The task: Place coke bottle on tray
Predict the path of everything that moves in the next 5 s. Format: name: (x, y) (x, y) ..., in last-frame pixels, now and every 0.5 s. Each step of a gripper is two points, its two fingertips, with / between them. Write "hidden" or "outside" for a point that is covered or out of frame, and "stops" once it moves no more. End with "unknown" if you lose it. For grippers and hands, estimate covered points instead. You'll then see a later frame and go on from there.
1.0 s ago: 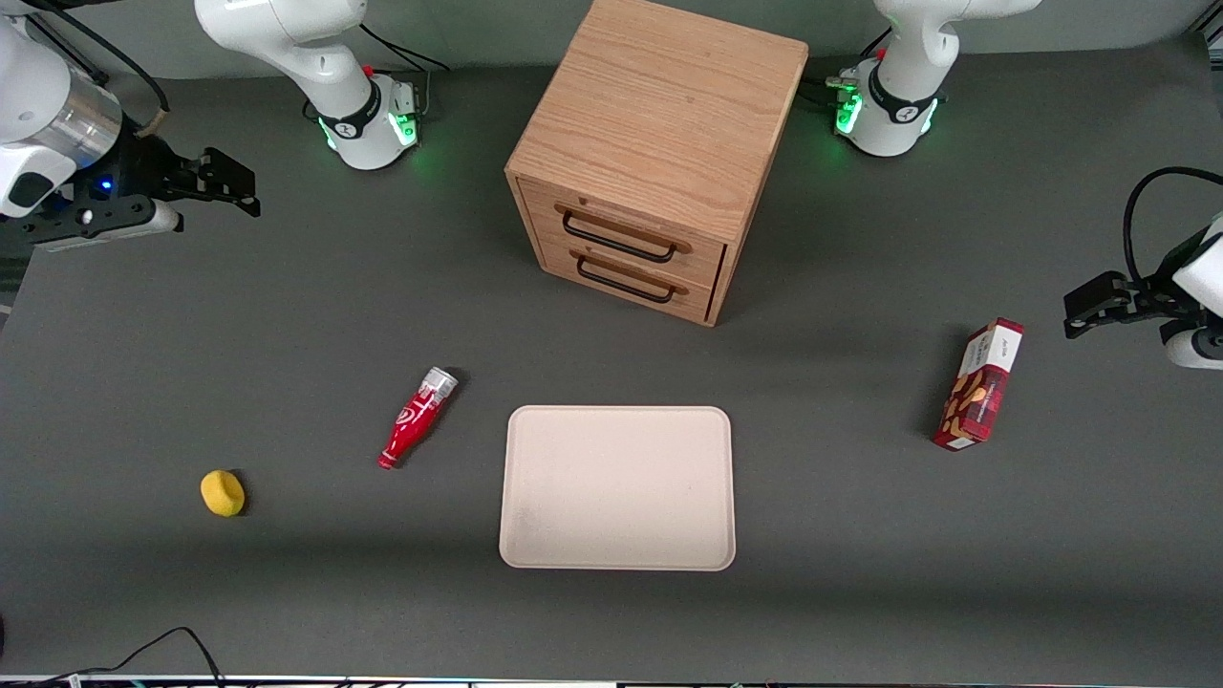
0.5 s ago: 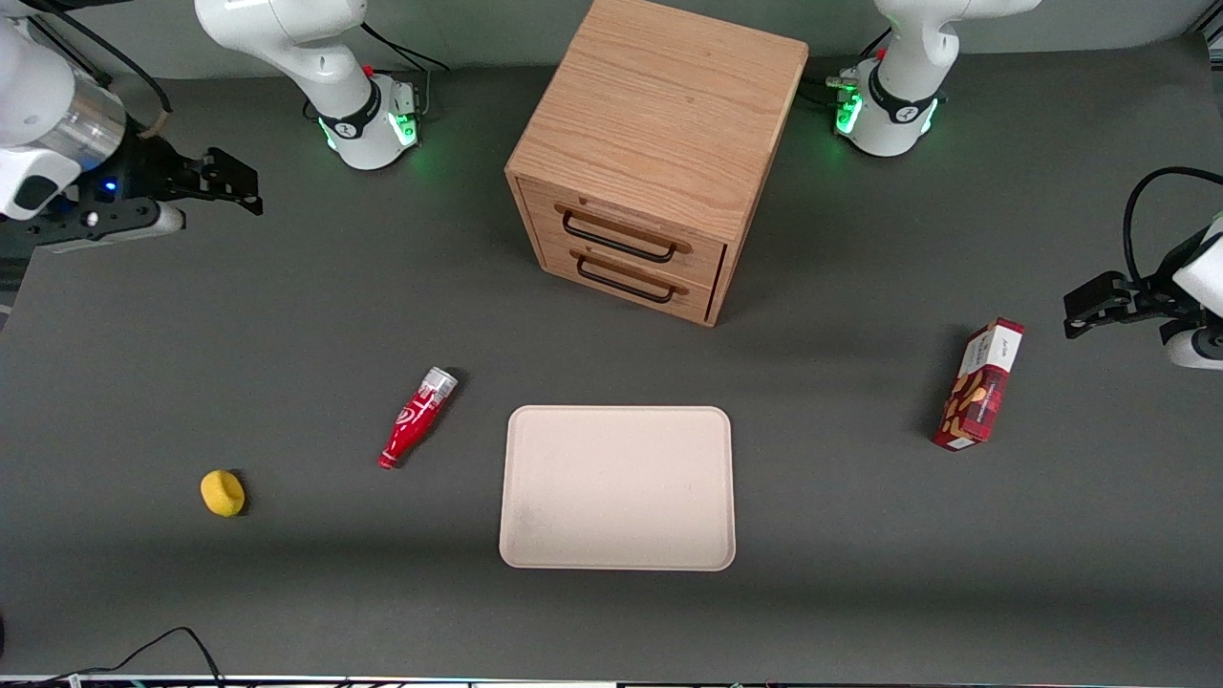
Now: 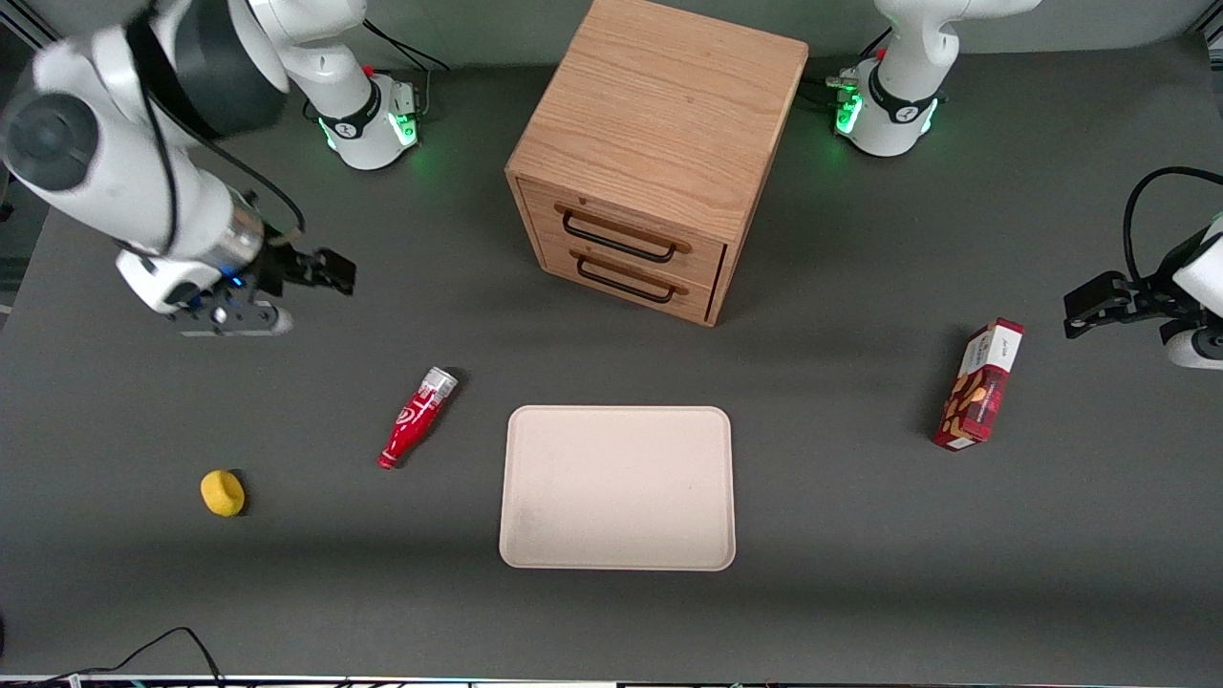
red coke bottle: (419, 415) (419, 415) (419, 415) (419, 415) (419, 415) (421, 417) (411, 417) (378, 395) (371, 376) (395, 371) (446, 394)
gripper: (284, 290)/(348, 289) (341, 342)/(394, 351) (373, 378)/(417, 394) (390, 394)/(430, 413) (397, 406)/(434, 428) (406, 410)/(438, 428) (408, 414)/(431, 426) (366, 391)/(394, 407) (304, 324)/(340, 340) (324, 328)/(363, 339) (459, 401)/(496, 405)

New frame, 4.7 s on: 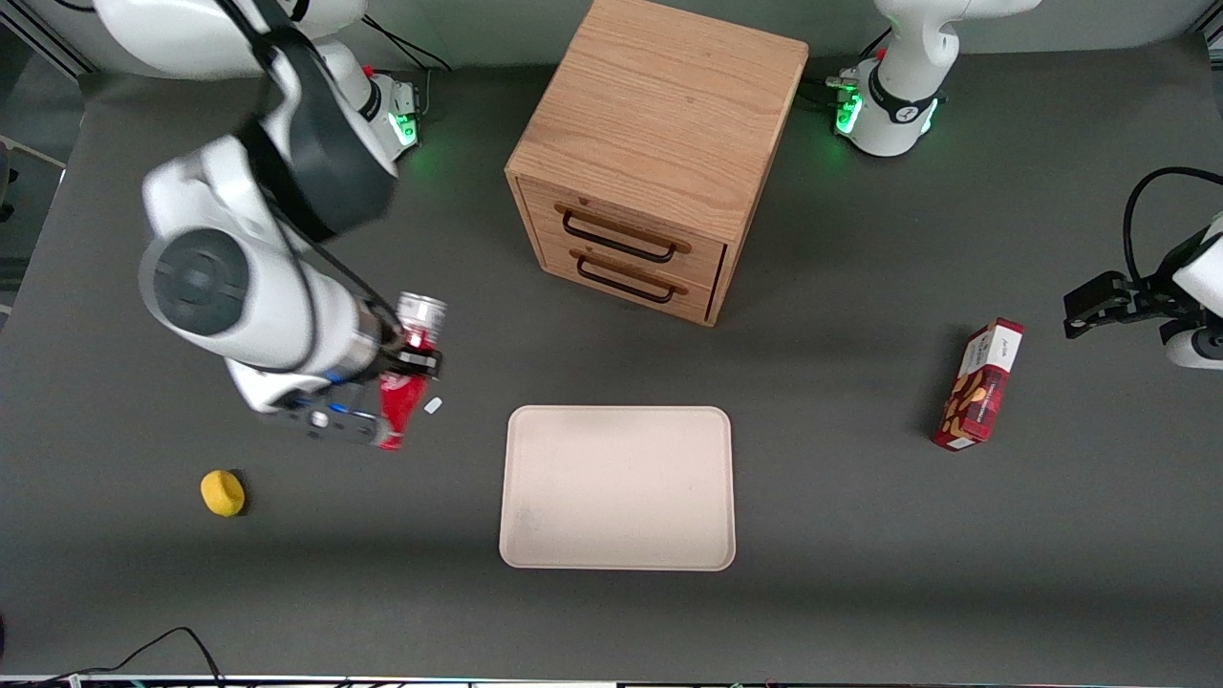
red coke bottle: (407, 369) (483, 418) (544, 463) (541, 481) stops
gripper: (392, 363)/(431, 370) (501, 420)/(535, 422) (525, 462)/(558, 459) (526, 482)/(556, 477) (520, 490)/(550, 486) (508, 492)/(560, 486) (508, 493)/(560, 486) (508, 493)/(560, 487) (508, 495)/(560, 489) (461, 458)/(519, 455) (328, 355)/(391, 348)

